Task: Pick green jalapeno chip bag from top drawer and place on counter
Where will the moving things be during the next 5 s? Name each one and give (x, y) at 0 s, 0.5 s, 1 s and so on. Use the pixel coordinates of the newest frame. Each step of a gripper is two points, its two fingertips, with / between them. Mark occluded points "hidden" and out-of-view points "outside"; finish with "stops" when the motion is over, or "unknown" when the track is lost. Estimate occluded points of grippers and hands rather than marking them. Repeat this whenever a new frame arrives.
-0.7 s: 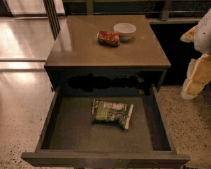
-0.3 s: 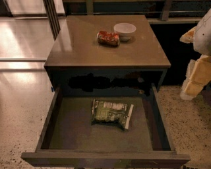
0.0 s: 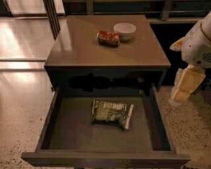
robot gripper: (174, 104)/(170, 48) (164, 113)/(161, 60) (149, 120)/(146, 71) (133, 126)/(131, 80) (123, 130)/(121, 87) (112, 132)/(112, 94) (109, 134)/(110, 97) (107, 136)/(109, 100) (106, 134)/(109, 105) (106, 127)/(109, 110) (107, 122)/(108, 113)

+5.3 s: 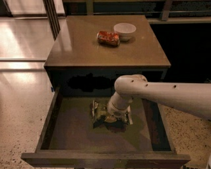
green jalapeno chip bag: (111, 114) (111, 109) (108, 100) (106, 91) (104, 82) (103, 74) (100, 65) (97, 56) (94, 52) (84, 47) (81, 45)
robot gripper: (107, 121)/(108, 114) (106, 115)/(107, 109) (105, 102)/(104, 97) (104, 93)/(102, 87) (103, 84)/(101, 78) (102, 75)/(100, 69) (99, 65)/(97, 60) (95, 55)/(93, 50) (92, 51)/(90, 46) (84, 45)/(82, 41) (82, 44)/(80, 39)

